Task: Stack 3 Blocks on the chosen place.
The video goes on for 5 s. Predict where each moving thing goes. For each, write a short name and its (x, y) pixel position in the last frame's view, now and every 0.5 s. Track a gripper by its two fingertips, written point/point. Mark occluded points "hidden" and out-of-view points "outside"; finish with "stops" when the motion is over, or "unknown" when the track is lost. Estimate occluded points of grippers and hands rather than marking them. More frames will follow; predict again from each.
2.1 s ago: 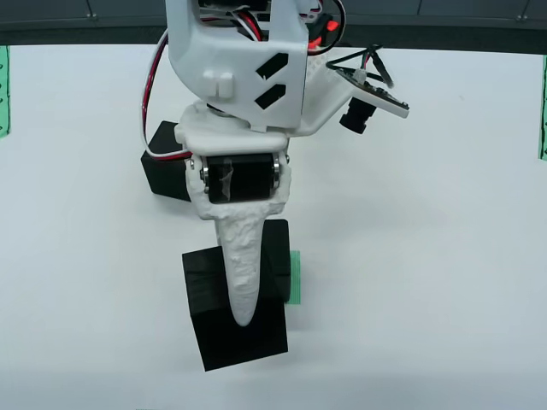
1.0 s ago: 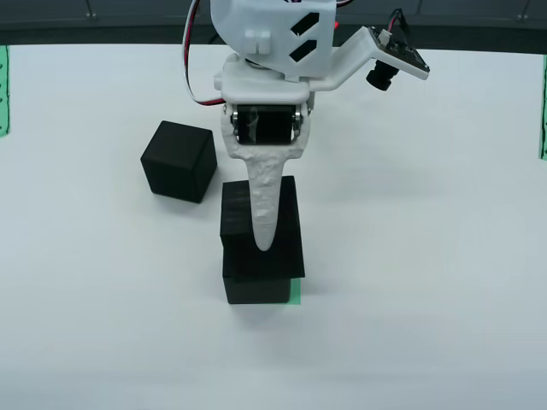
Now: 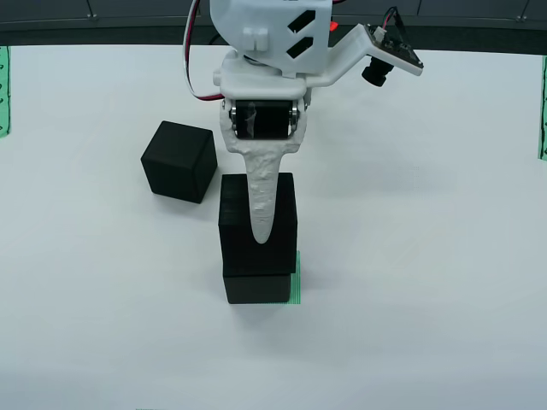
black cube: (179, 161) (179, 161) (179, 161) (179, 161) (179, 161) (179, 161) (179, 161) (181, 162) (193, 134) (189, 119) (186, 112)
white robot gripper: (262, 194)/(261, 243) (263, 196)/(262, 247) (260, 194)/(257, 249) (247, 155)/(255, 210) (192, 130)/(250, 158) (146, 118)/(215, 129) (134, 138)/(204, 151) (151, 150)/(215, 162) (159, 127)/(228, 137) (151, 112)/(226, 124) (144, 102)/(230, 115)

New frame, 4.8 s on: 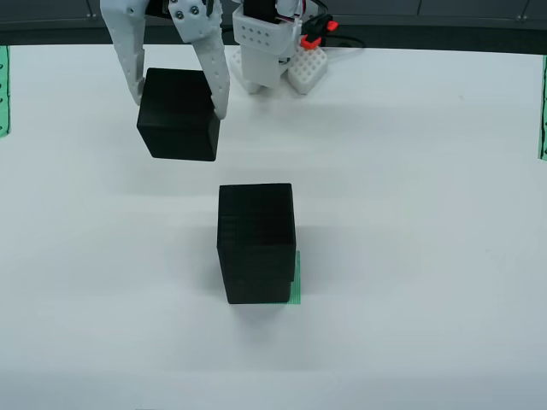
black cube: (179, 114) (197, 108) (209, 123) (224, 153) (238, 179) (247, 191) stops
white robot gripper: (139, 106)/(220, 119) (152, 97)/(244, 109) (162, 112)/(262, 122) (174, 143)/(277, 152) (188, 169)/(291, 175) (197, 181)/(300, 187) (200, 186)/(313, 187) (220, 167)/(302, 170) (246, 141)/(286, 149) (271, 115)/(269, 127) (272, 130)/(271, 141)

